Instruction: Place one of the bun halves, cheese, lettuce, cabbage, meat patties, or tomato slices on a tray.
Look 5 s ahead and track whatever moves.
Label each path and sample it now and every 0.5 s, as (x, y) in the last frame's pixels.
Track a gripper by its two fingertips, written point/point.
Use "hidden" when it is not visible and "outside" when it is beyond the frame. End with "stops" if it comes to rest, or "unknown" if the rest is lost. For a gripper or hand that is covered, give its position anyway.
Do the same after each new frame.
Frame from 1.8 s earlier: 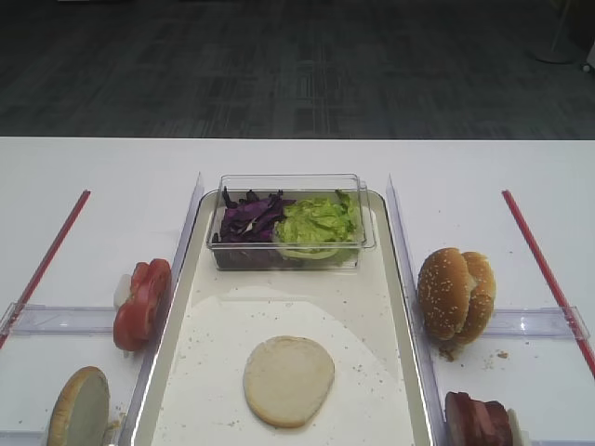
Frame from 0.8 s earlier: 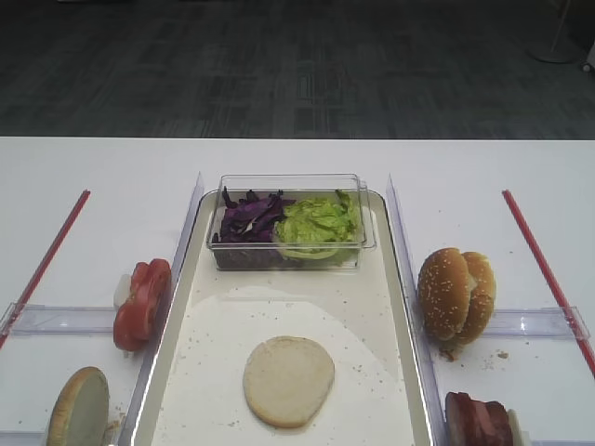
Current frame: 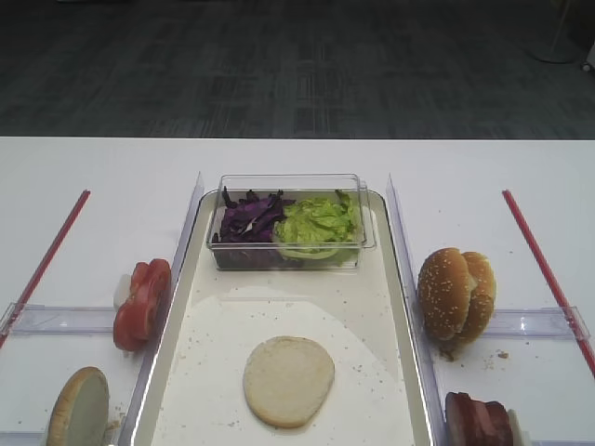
black robot gripper: outside outside (539, 143)/(593, 143) (514, 176)/(578, 176) (508, 181)/(573, 180) (502, 183)/(567, 181) (447, 178)/(510, 171) (382, 191)/(440, 177) (319, 215)/(373, 195) (306, 219)/(360, 198) (302, 215)/(356, 195)

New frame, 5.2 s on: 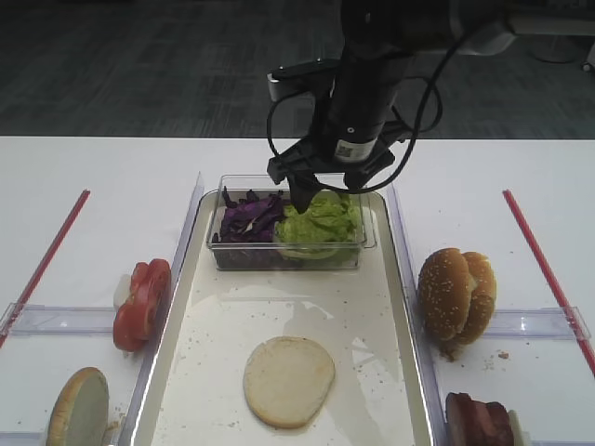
black robot gripper: (300, 213)/(354, 192) (299, 219)/(350, 199) (298, 225)/(345, 205) (298, 231)/(341, 211) (302, 233)/(339, 215) (305, 234)/(332, 220) (308, 236)/(325, 225) (311, 234)/(318, 230) (310, 212)/(314, 208) (316, 232)/(321, 228) (320, 230)/(324, 226)

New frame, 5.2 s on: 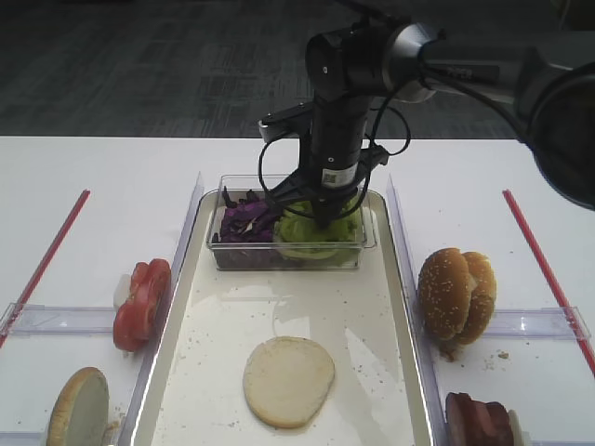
green lettuce leaf: (316, 221) (317, 213) (308, 199) (302, 189) (302, 181) (295, 168) (287, 190) (298, 233) (285, 286) (267, 320) (273, 329)
black robot gripper: (322, 229)/(325, 225) (320, 208)/(324, 205) (311, 191)/(315, 188) (303, 180)/(308, 177) (304, 173)/(308, 170) (297, 161)/(302, 158) (286, 181)/(291, 178) (295, 225)/(300, 220) (282, 278)/(288, 273) (262, 309)/(269, 305) (269, 318)/(275, 313)

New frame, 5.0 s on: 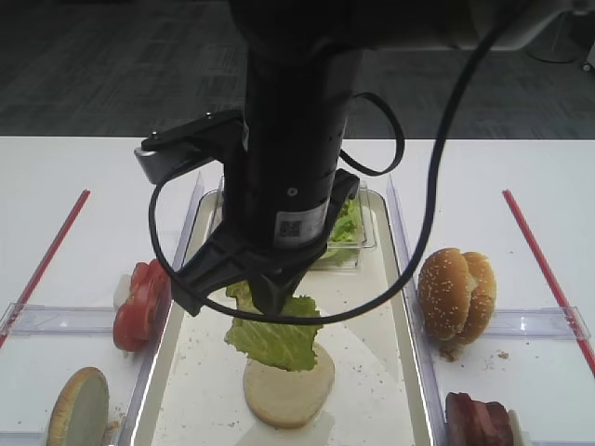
green lettuce leaf: (273, 329) (278, 347) (281, 363) (282, 370) (281, 369) (281, 369) (286, 373) (286, 372) (286, 371) (289, 372) (292, 373)
black robot gripper: (269, 318)/(275, 313) (274, 338)/(281, 333) (276, 353)/(282, 348) (277, 361)/(284, 356) (276, 361)/(282, 356) (276, 360)/(283, 355) (282, 362)/(288, 357) (282, 360)/(288, 355) (279, 360)/(287, 352) (271, 369)/(299, 331) (263, 377)/(311, 311)

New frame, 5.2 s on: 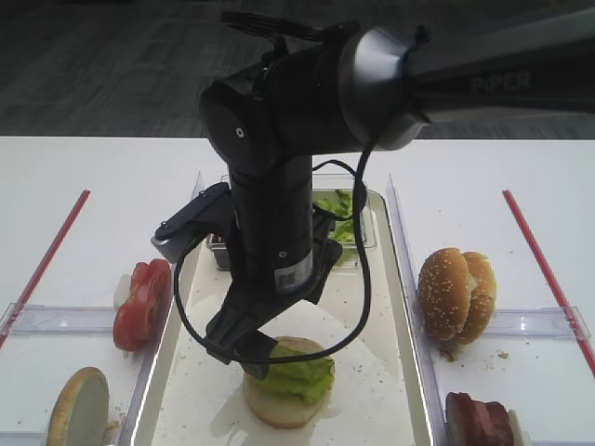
black robot gripper: (260, 380)/(314, 304) (273, 377)/(326, 300) (273, 359)/(327, 282) (262, 324)/(323, 260) (286, 291)/(349, 241) (358, 246)/(424, 210) (435, 205)/(506, 182) (501, 193)/(579, 178) (532, 190)/(593, 177) (539, 174)/(593, 163) (546, 161)/(593, 151)

